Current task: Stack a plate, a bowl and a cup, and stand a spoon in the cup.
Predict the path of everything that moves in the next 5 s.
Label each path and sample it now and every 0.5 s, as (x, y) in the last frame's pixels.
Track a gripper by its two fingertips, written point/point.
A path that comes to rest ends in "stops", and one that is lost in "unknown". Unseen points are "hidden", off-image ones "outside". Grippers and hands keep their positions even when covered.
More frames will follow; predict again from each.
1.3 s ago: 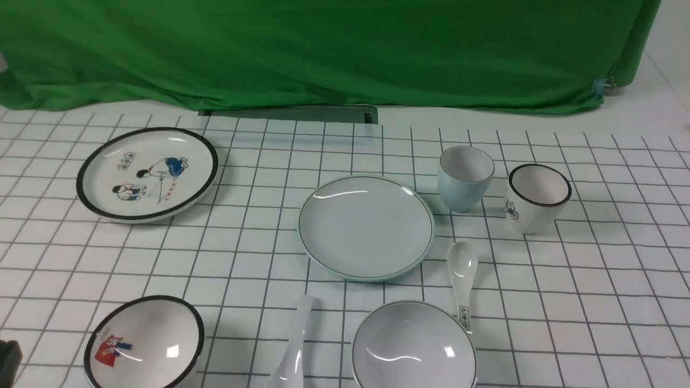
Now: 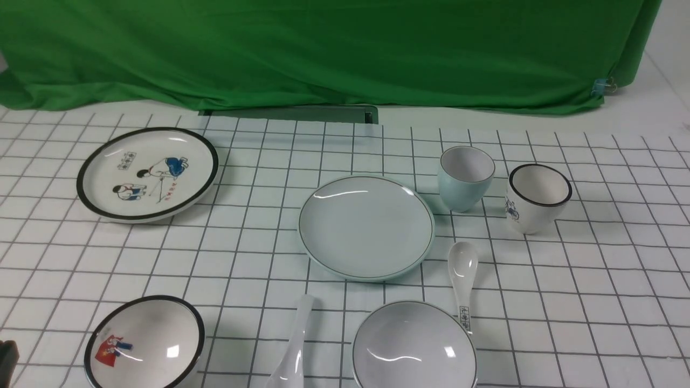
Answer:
pale blue bowl: (414, 352) (414, 352) (414, 352) (414, 352) (414, 352) (414, 352) (415, 352) (402, 285) (371, 199) (368, 206) (368, 214)
robot's left gripper: (2, 351)/(4, 351) (2, 351)/(3, 351) outside outside outside (169, 277)/(170, 277) (188, 262)/(188, 262) (185, 258)/(185, 259) (190, 246)/(191, 246) (194, 237)/(195, 237) (194, 235)/(195, 236)
robot's right gripper: outside outside outside outside outside (500, 314)/(506, 308) (431, 356)/(455, 333) (431, 257)/(436, 253) (405, 173)/(411, 172) (398, 196)/(408, 194) (450, 115)/(487, 94)

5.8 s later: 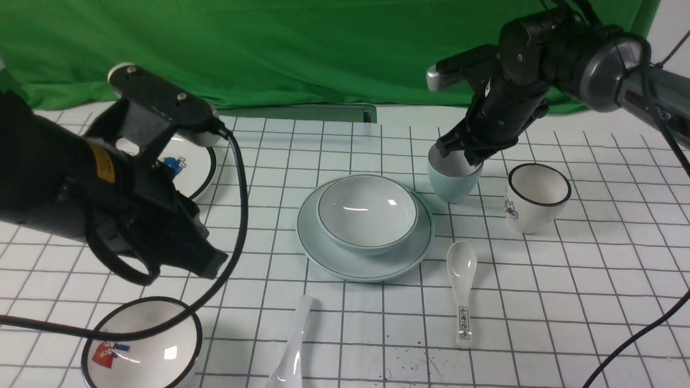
pale blue cup: (455, 171) (397, 161) (376, 192) (371, 200) stops
plain white spoon: (292, 354) (292, 354) (292, 354) (292, 354) (292, 354) (272, 358) (302, 287) (368, 166) (380, 156) (377, 172) (377, 172)
robot's left gripper: (197, 236)/(198, 237) (199, 230)/(199, 230) (199, 229)/(200, 230) (221, 241)/(232, 246) (266, 309)/(309, 334) (298, 320)/(311, 327) (344, 172)/(355, 175) (381, 98)/(391, 100) (388, 117)/(404, 121) (332, 76)/(357, 88) (81, 246)/(81, 246)
robot's right gripper: (471, 159)/(477, 156) (418, 126)/(423, 123) (383, 186)/(388, 183) (388, 183)/(412, 170) (482, 54)/(515, 28) (509, 23)/outside (516, 19)/outside (531, 11)/outside (532, 11)/outside outside outside

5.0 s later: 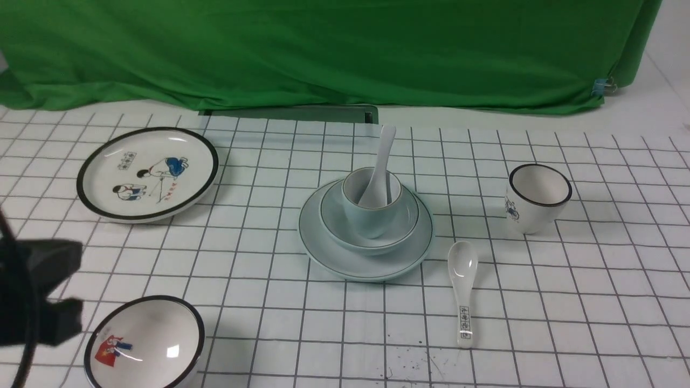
robot's left gripper: (81, 246)/(81, 246) (20, 281)/(21, 282) (20, 281)/(21, 282) (20, 281)/(21, 281) (20, 281)/(21, 281) (20, 281)/(21, 281) (20, 281)/(21, 281) (15, 277)/(16, 277) (9, 326)/(10, 326) (24, 354)/(25, 354) (23, 354)/(24, 354)

